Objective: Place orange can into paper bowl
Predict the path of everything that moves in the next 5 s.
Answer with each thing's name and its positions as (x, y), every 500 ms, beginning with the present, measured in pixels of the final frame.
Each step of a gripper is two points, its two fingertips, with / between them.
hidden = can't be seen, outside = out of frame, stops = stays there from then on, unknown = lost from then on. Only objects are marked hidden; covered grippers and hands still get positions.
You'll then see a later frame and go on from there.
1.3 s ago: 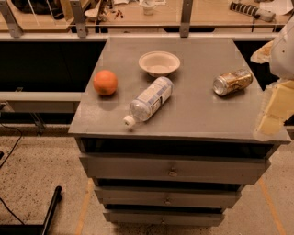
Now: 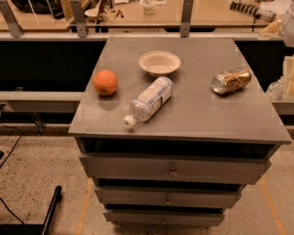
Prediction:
orange soda can: (232, 81) (231, 80) (230, 80) (230, 80) (230, 80) (231, 80) (230, 80) (230, 80) (229, 79) (224, 75) (215, 56)
robot gripper: (259, 37)/(286, 99) (253, 25)/(276, 84) (248, 22)/(266, 78) (243, 26)/(258, 79) (238, 36)/(256, 85) (234, 46)/(253, 92) (228, 53)/(249, 96) (224, 64)/(241, 95) (222, 70)/(235, 90) (219, 66)/(231, 84) (210, 48)/(222, 67)

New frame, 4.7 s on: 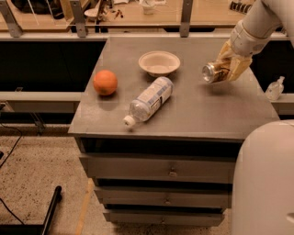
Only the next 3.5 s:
orange soda can: (222, 71) (209, 52) (193, 42) (180, 45) (170, 51) (163, 55) (160, 58) (157, 59)
robot gripper: (217, 62)/(230, 80) (205, 44)/(216, 64) (191, 31)/(200, 54) (179, 35)/(186, 57) (169, 40)/(177, 62) (162, 45)/(170, 66) (160, 48)/(168, 69) (166, 22)/(182, 66)

